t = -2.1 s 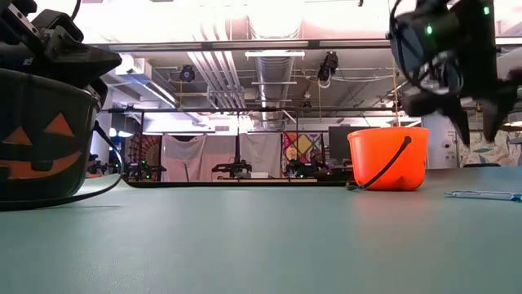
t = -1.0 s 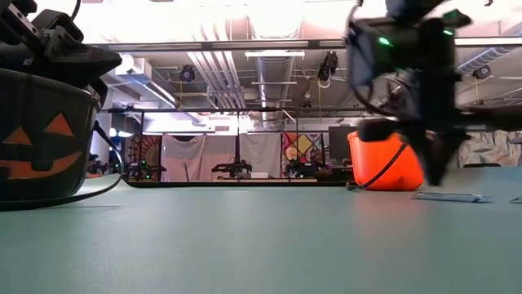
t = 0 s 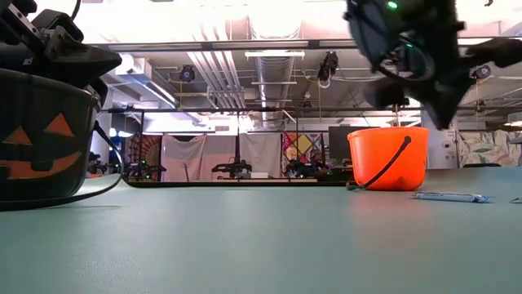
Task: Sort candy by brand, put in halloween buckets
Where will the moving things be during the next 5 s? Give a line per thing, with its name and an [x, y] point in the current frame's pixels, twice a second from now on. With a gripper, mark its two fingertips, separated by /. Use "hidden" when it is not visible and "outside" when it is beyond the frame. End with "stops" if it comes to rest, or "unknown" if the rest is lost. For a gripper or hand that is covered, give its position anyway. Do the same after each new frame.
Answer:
blue and white candy bar: [453, 197] [453, 197] [453, 197] [453, 197] [453, 197] [445, 196] [437, 196] [427, 194] [424, 190] [410, 170] [397, 150]
robot's right gripper: [443, 126]/[443, 126] [458, 141]/[459, 141] [438, 154]/[438, 154] [440, 154]/[446, 154] [435, 176]/[457, 173] [433, 199]/[450, 198] [421, 197]/[433, 197] [416, 200]/[432, 200] [427, 213]/[440, 212] [416, 190]/[426, 190] [394, 147]/[395, 147]

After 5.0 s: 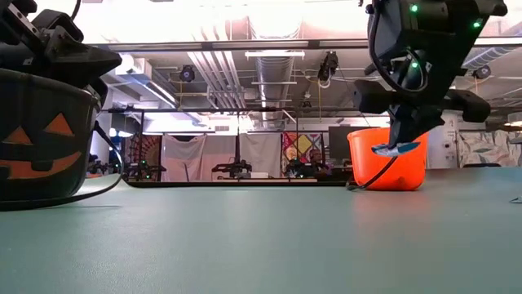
blue and white candy bar: [396, 149] [403, 149] [395, 129] [378, 99] [375, 98] hidden hidden hidden hidden hidden hidden
robot's right gripper: [394, 147]/[395, 147] [399, 149]/[400, 149] [400, 134]/[401, 134] [374, 91]/[374, 91] [374, 103]/[374, 103] [377, 133]/[378, 133] [387, 147]/[398, 147] [398, 102]/[417, 102] [447, 103]/[476, 103] [512, 163]/outside outside

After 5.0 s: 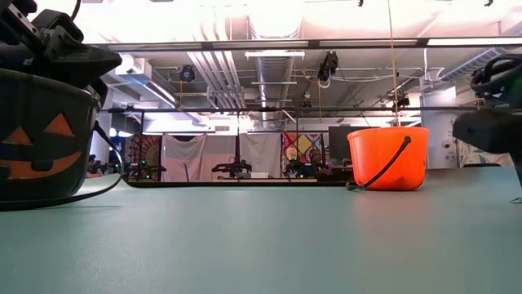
blue and white candy bar: [519, 200] [517, 200] [509, 200] [472, 183] [448, 189] [446, 200] [446, 200] [442, 200] [429, 186] [404, 124] [390, 96]
robot's right gripper: outside outside [520, 207]/outside [477, 190]/[492, 188] [432, 170]/[437, 170] [433, 175]/[441, 175] [425, 206]/[455, 204] [437, 230]/[461, 229] [435, 220]/[450, 218] [396, 121]/[407, 119] [383, 110]/[391, 110]

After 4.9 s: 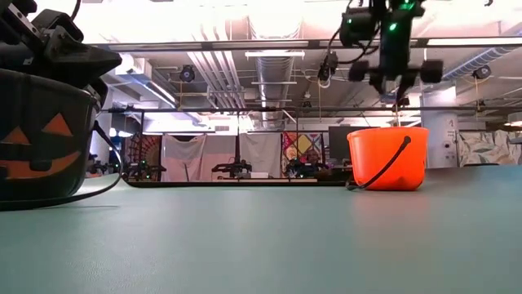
robot's right gripper: [389, 101]/[398, 101] [378, 157]/[386, 157] [368, 152]/[383, 152] [390, 79]/[412, 75] [381, 57]/[406, 59] [448, 93]/[487, 90] outside outside outside outside outside

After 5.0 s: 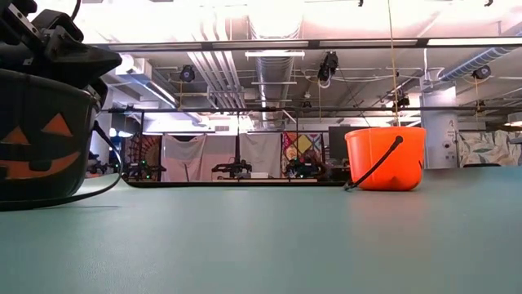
robot's right gripper: outside outside outside outside outside [496, 134]/outside outside outside outside outside outside

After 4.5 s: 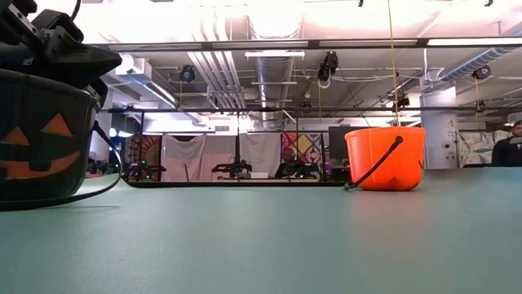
white wrapped candy bar: hidden hidden [488, 199] [488, 199] [488, 199] [488, 199] [488, 199] [482, 199] [476, 199] [449, 198] [440, 198]
robot's right gripper: outside outside [463, 159]/[475, 158] [407, 125]/[408, 125] [445, 144]/[470, 142] [479, 169]/[500, 162] [485, 183]/[504, 181] [482, 206]/[496, 198] [471, 213]/[488, 210] [429, 211]/[448, 209] [429, 177]/[446, 178]

